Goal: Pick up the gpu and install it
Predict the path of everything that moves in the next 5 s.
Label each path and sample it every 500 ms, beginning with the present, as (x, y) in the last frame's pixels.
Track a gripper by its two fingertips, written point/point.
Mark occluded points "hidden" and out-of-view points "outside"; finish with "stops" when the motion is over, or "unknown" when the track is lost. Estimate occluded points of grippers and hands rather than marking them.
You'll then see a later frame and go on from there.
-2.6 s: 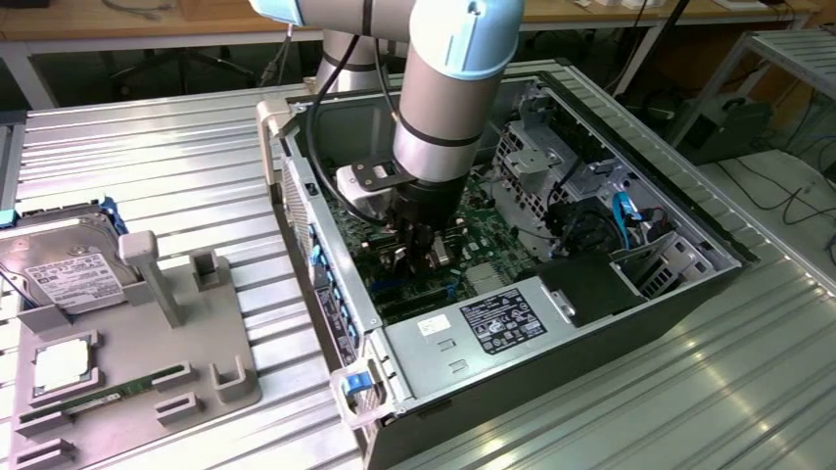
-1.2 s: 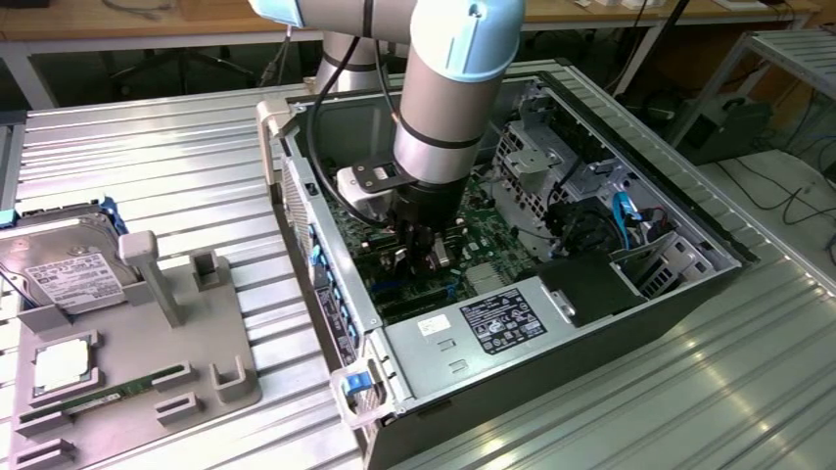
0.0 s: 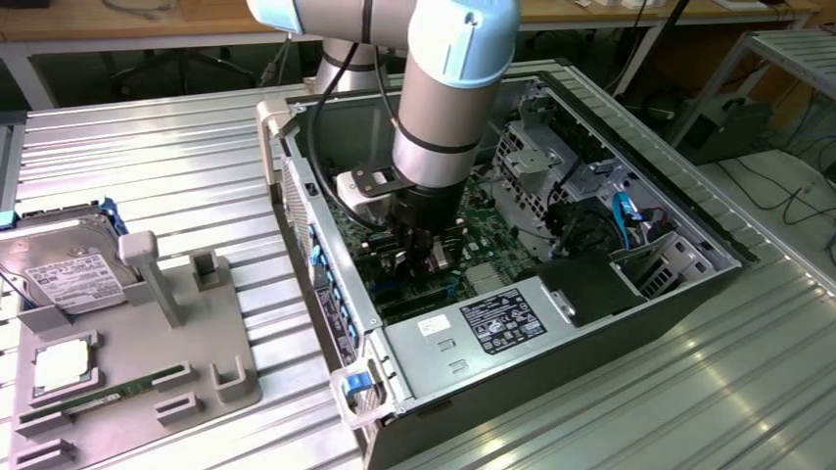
gripper: (402, 268)/(408, 279) (402, 268)/(408, 280) (402, 268)/(407, 280) (402, 261)/(410, 277) (404, 249)/(413, 265) (406, 236)/(416, 253) (408, 235)/(415, 247) (412, 241)/(412, 241) (412, 241)/(412, 241) (407, 242)/(407, 242) (392, 246)/(392, 246)

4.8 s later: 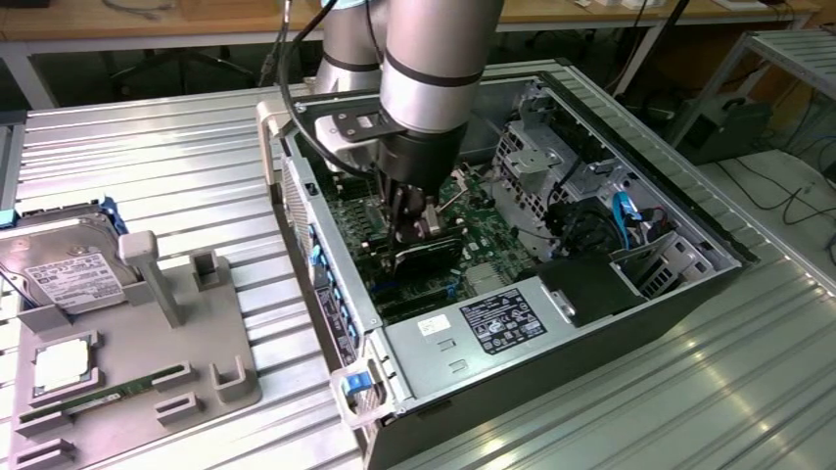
gripper: (398, 244)/(398, 245) (383, 249)/(383, 249) (379, 252)/(380, 253) (376, 254)/(376, 254) (373, 255)/(373, 255) (369, 258)/(370, 258) (362, 260)/(363, 260) (357, 261)/(357, 261) (352, 261)/(352, 262) (348, 264)/(348, 264) (347, 268)/(348, 268)

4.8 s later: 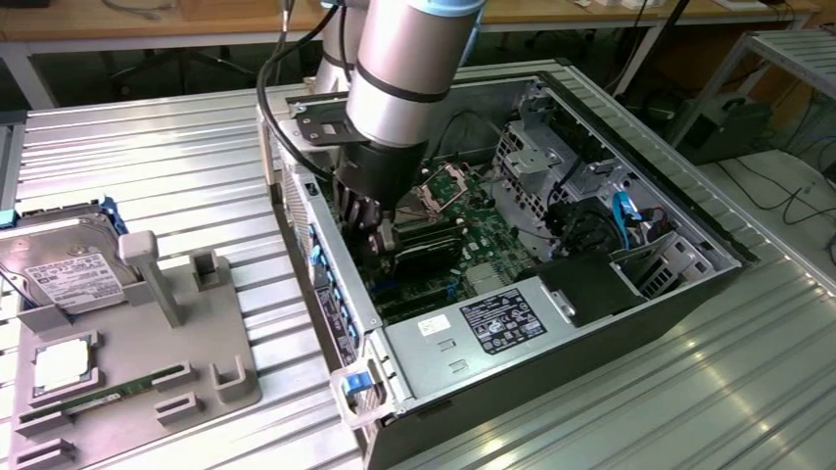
gripper: (347, 266)/(347, 266) (350, 266)/(350, 267) (356, 261)/(356, 261) (360, 251)/(361, 251) (364, 242)/(364, 242) (363, 242)/(363, 243) (355, 243)/(356, 243) stops

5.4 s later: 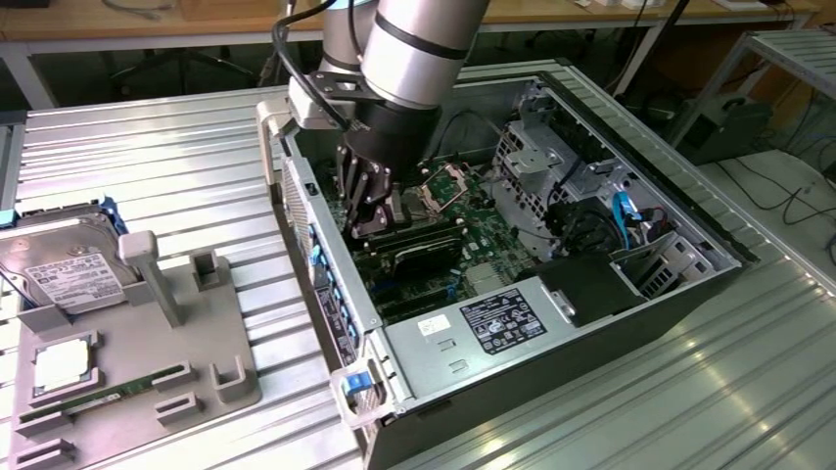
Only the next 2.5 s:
gripper: (347, 247)/(347, 248) (343, 248)/(343, 248) (354, 245)/(355, 245) (368, 242)/(368, 242) (380, 239)/(380, 239) (392, 236)/(393, 236)

